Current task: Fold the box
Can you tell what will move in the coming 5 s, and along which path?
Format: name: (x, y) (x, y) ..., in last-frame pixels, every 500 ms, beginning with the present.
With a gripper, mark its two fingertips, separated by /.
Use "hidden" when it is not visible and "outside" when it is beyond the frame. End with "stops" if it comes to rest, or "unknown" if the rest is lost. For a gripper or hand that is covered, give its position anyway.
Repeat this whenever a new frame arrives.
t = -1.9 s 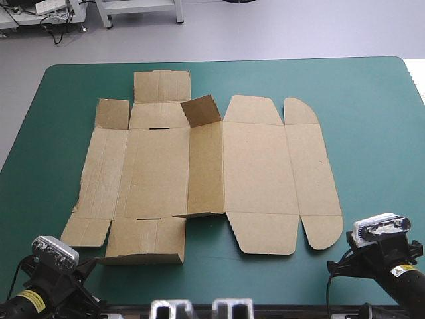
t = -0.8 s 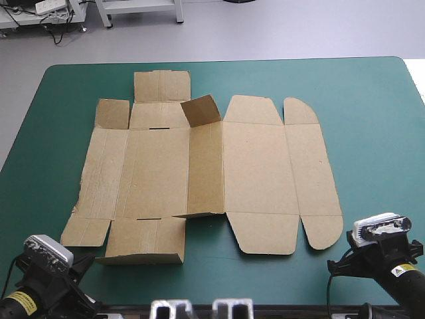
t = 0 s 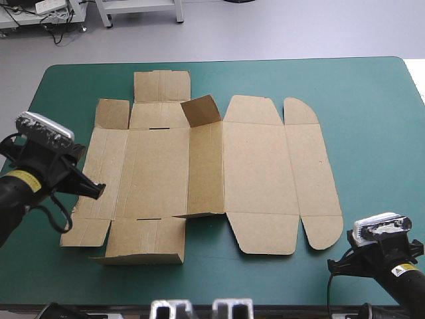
brown cardboard box: (203, 170) (203, 170) (203, 170) (203, 170) (203, 170) (203, 170) (203, 169) (204, 168) (208, 168) (227, 180) (246, 192)
left gripper: (79, 145)/(84, 147) (36, 116)/(42, 119) (32, 127)/(32, 147) (36, 135)/(38, 154) (52, 150)/(54, 165) (70, 169)/(72, 177) (86, 175)/(88, 179) (99, 161)/(101, 166) (116, 146)/(118, 151) (157, 128)/(160, 133) (198, 110)/(201, 114)
right gripper: (348, 232)/(353, 231) (349, 230)/(354, 229) (349, 230)/(355, 229) (350, 230)/(355, 229) (350, 231)/(355, 230) (350, 231)/(356, 230) (351, 231)/(356, 230) (351, 232)/(356, 230) (352, 231)/(357, 229) (358, 223)/(363, 221) (364, 215)/(369, 213)

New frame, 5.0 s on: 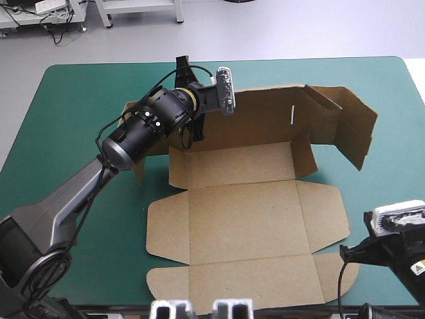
brown cardboard box: (247, 193) (244, 207) (243, 206) (243, 206) (243, 205) (243, 205) (237, 207) (234, 207) (236, 206) stops
left gripper: (201, 108)/(204, 113) (203, 125)/(205, 129) (204, 125)/(207, 129) stops
right gripper: (365, 214)/(370, 212) (374, 144)/(380, 142) (374, 92)/(378, 88) (351, 96)/(354, 93) (329, 100)/(331, 98) (326, 109)/(328, 106) (315, 141)/(316, 137) (308, 157)/(309, 152) (300, 158)/(307, 150) (290, 156)/(305, 146) (290, 146)/(306, 140)

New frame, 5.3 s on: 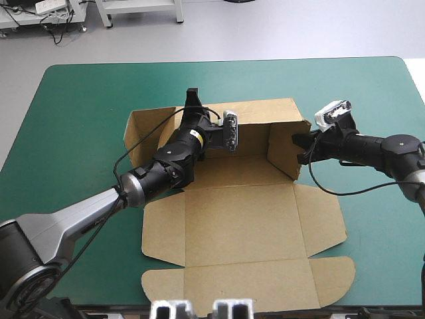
brown cardboard box: (238, 204) (236, 203) (237, 204) (237, 205) (234, 207) (229, 212) (233, 215) (232, 214) stops
left gripper: (206, 122)/(209, 126) (209, 115)/(212, 138) (190, 110)/(196, 130) (170, 106)/(178, 122) (127, 99)/(140, 109) (59, 98)/(75, 101) (53, 118)/(66, 119) (63, 127)/(73, 129) (75, 136)/(82, 138) (81, 139)/(88, 141) (85, 141)/(92, 143)
right gripper: (292, 138)/(306, 136) (293, 138)/(304, 136) (289, 135)/(298, 134) (284, 133)/(293, 132) (277, 133)/(286, 131) (268, 135)/(276, 134) (267, 133)/(276, 133) (272, 125)/(286, 128) (277, 125)/(295, 130) (272, 138)/(288, 139) (265, 147)/(278, 145)

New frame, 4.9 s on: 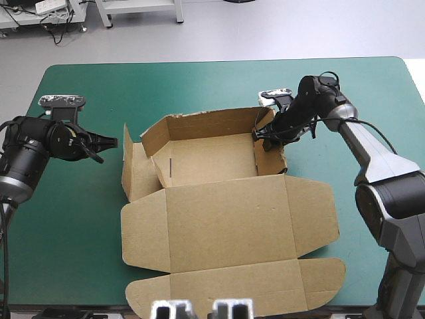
brown cardboard box: (230, 213) (231, 209) (238, 154) (231, 144) (223, 134) (216, 123) (219, 124) (229, 125) (231, 124) (222, 128) (207, 148)
left gripper: (85, 141)/(92, 143) (85, 139)/(91, 142) (40, 88)/(39, 102) (59, 83)/(59, 94) (78, 77)/(78, 85) (96, 72)/(98, 77) (133, 74)/(134, 80) (154, 81)/(155, 87) (156, 84)/(160, 92) (146, 85)/(156, 92) (131, 97)/(139, 97)
right gripper: (266, 148)/(280, 145) (264, 144)/(273, 142) (295, 80)/(305, 79) (293, 70)/(302, 70) (290, 61)/(299, 61) (287, 51)/(296, 51) (273, 56)/(283, 56) (273, 58)/(282, 58) (274, 59)/(283, 59) (266, 62)/(275, 62) (251, 79)/(261, 79)

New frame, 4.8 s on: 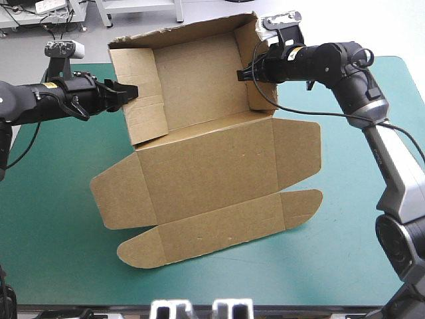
brown cardboard box: (207, 140) (209, 167) (211, 192) (212, 201) (213, 203) (220, 203) (222, 203) (224, 201) (224, 200) (225, 200) (243, 197)
left gripper: (130, 91)/(137, 92) (133, 110)/(141, 111) (136, 127)/(146, 128) (147, 135)/(155, 137) (153, 139)/(160, 141) (157, 146)/(175, 148) (157, 148)/(182, 148) (150, 127)/(175, 126) (121, 110)/(136, 104) (35, 180)/(57, 187) (52, 241)/(64, 246)
right gripper: (251, 72)/(260, 71) (252, 97)/(261, 96) (253, 120)/(262, 119) (257, 133)/(265, 131) (257, 140)/(266, 137) (254, 142)/(272, 135) (253, 138)/(275, 131) (251, 123)/(273, 117) (257, 107)/(279, 103) (262, 117)/(281, 112) (275, 129)/(283, 126)

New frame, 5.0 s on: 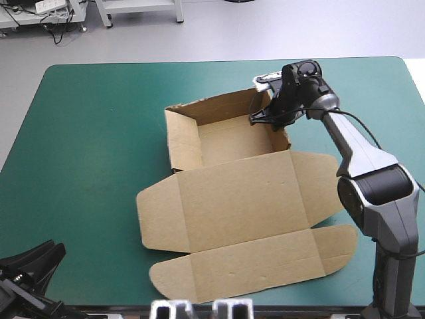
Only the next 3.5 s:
brown cardboard box: (242, 197) (346, 170) (351, 178) stops
left gripper: (52, 241)/(64, 246) (47, 236)/(59, 240) (36, 233)/(48, 236) (25, 231)/(36, 235) (49, 244)/(55, 247) (61, 257)/(67, 259) (69, 257)/(75, 259) (78, 257)/(83, 259)
right gripper: (274, 129)/(282, 126) (400, 116)/(408, 115) (394, 136)/(416, 131) (403, 119)/(418, 117) (383, 160)/(396, 158) (368, 213)/(378, 210) (368, 228)/(376, 226) (367, 244)/(374, 242)

